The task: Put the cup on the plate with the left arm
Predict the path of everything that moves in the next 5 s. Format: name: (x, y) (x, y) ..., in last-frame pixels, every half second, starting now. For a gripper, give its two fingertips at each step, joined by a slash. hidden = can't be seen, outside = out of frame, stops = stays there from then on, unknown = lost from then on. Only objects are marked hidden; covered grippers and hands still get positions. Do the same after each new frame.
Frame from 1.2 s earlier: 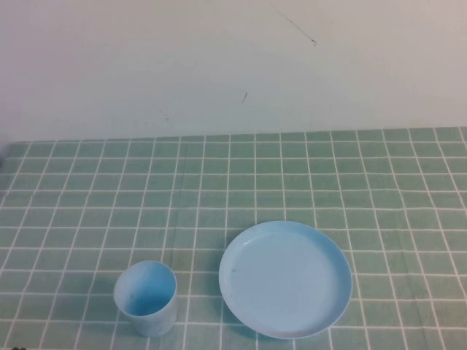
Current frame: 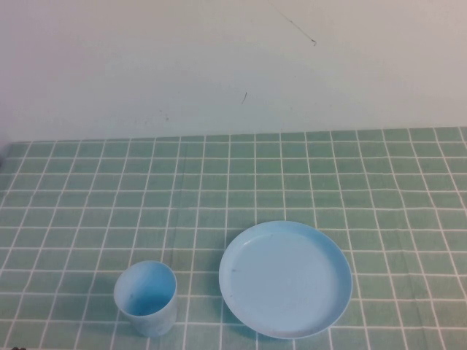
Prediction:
light blue cup: (146, 298) (146, 298) (146, 298) (146, 298) (146, 298) (146, 298) (146, 298) (146, 298) (159, 270) (176, 235) (213, 211)
robot's left gripper: outside (16, 341)/(16, 341) outside outside outside (52, 191)/(52, 191) (114, 233)/(114, 233) (105, 262)/(142, 258) (104, 284)/(139, 282) (122, 275)/(123, 275) (190, 204)/(191, 204)

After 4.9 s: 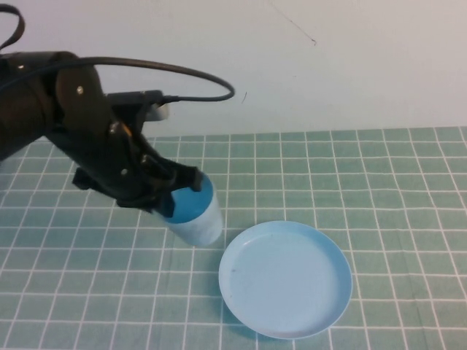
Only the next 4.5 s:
light blue cup: (189, 207) (268, 237) (279, 266) stops
robot's left gripper: (167, 212)/(168, 212) (252, 235)/(253, 236) (247, 237)/(276, 247) (250, 143)/(251, 143) (161, 245)/(161, 246) (107, 309)/(107, 309) (25, 227)/(26, 227) outside outside outside

